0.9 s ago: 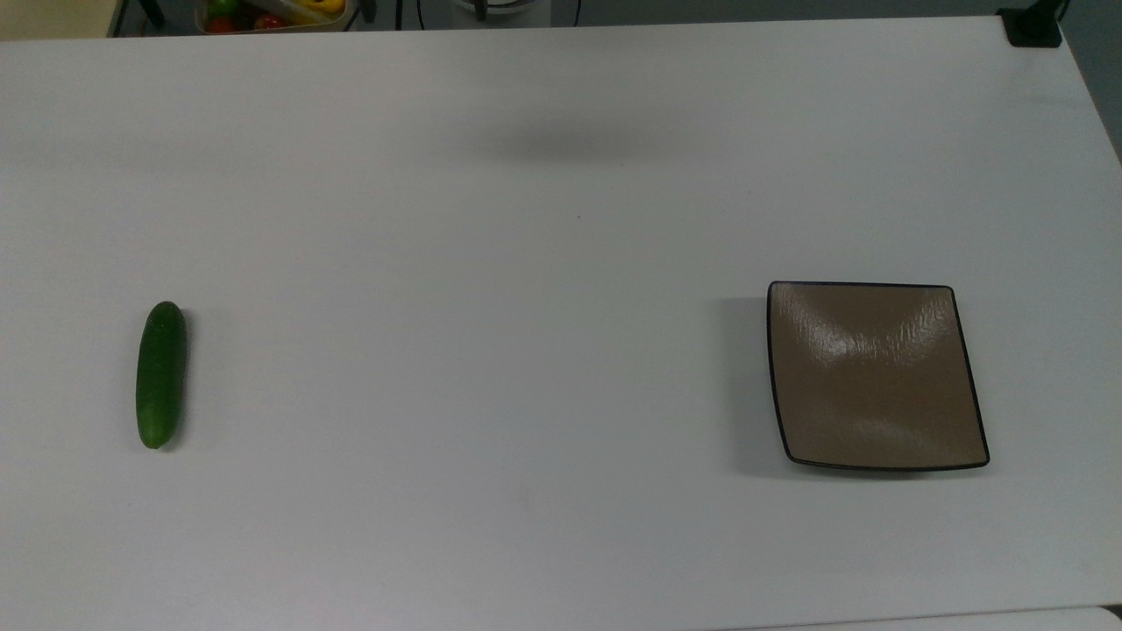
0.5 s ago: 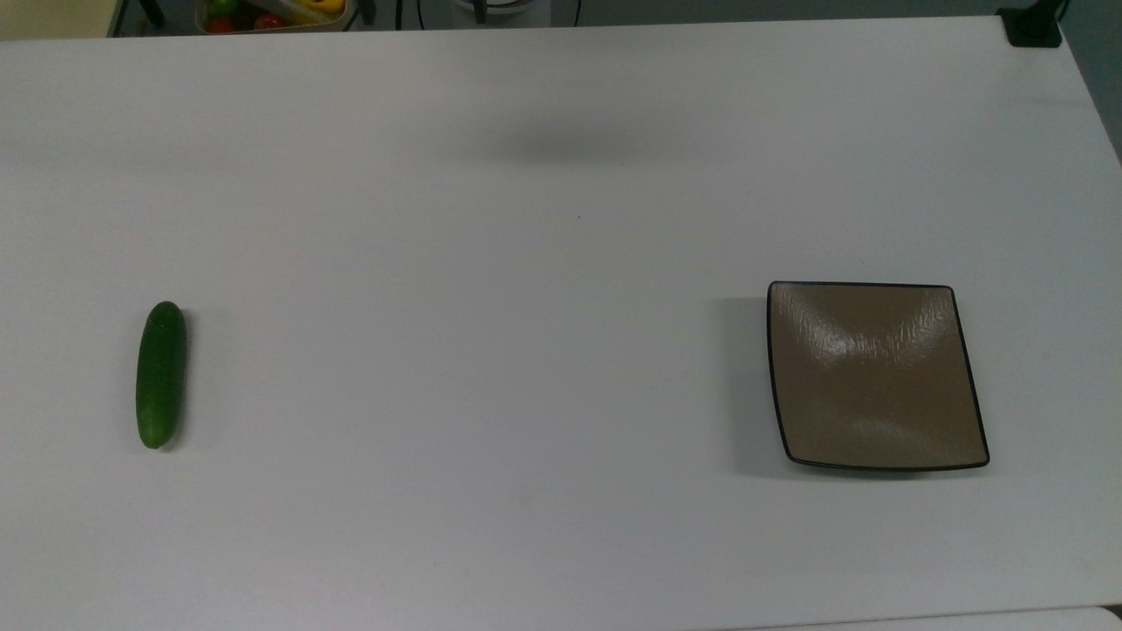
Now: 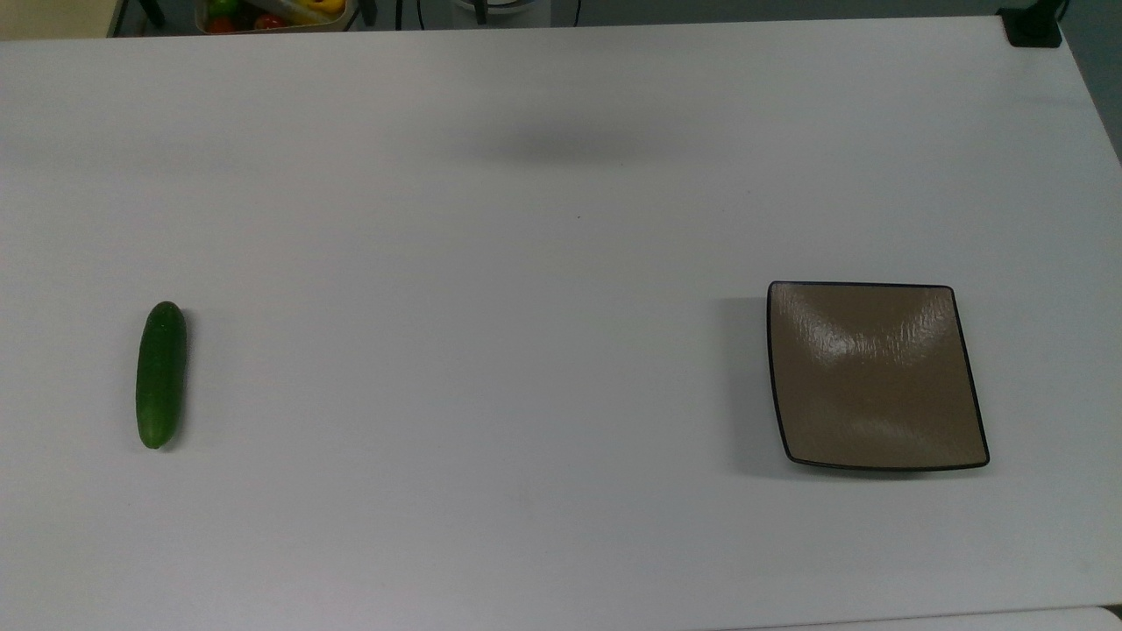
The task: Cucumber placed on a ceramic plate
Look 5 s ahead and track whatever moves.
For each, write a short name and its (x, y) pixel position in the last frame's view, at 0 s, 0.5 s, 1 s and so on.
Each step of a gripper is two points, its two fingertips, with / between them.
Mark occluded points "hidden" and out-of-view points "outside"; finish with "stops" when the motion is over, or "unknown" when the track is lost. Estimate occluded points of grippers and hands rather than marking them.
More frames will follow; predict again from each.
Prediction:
green cucumber: (161, 375) (161, 375) (161, 375) (161, 375) (161, 375) (161, 375) (161, 375) (161, 375) (166, 377) (155, 366) (195, 274)
gripper: (376, 21)/(477, 19) (386, 45)/(484, 44) (360, 107)/(457, 106) (275, 172)/(371, 175) (162, 227)/(258, 235) (116, 299)/(207, 308) (112, 344)/(198, 353) (129, 368)/(206, 374) (150, 376)/(188, 378) (139, 372)/(179, 374) (175, 271)/(219, 271)

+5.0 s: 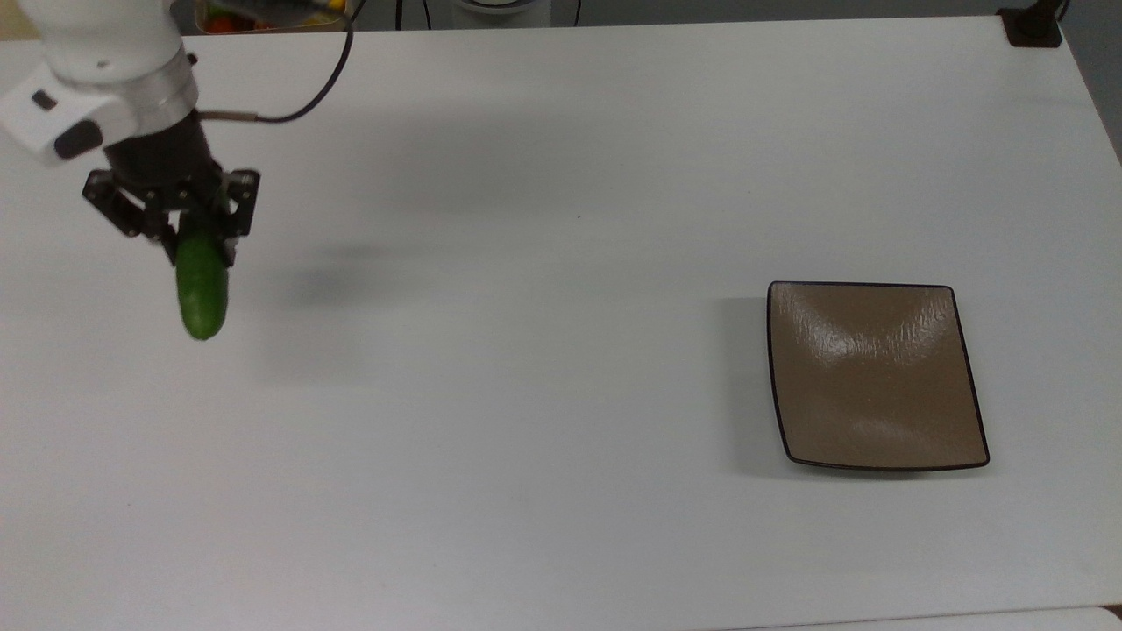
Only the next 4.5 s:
green cucumber: (200, 265) (337, 206) (515, 202) (725, 265) (849, 331) (864, 372) (865, 382) stops
gripper: (183, 260)/(228, 260) (288, 170)/(333, 166) (490, 174)/(534, 170) (708, 270)/(753, 267) (829, 334)/(872, 328) (847, 371)/(889, 364) (834, 365)/(923, 349) (733, 249)/(837, 242) (546, 2)/(644, 17) outside

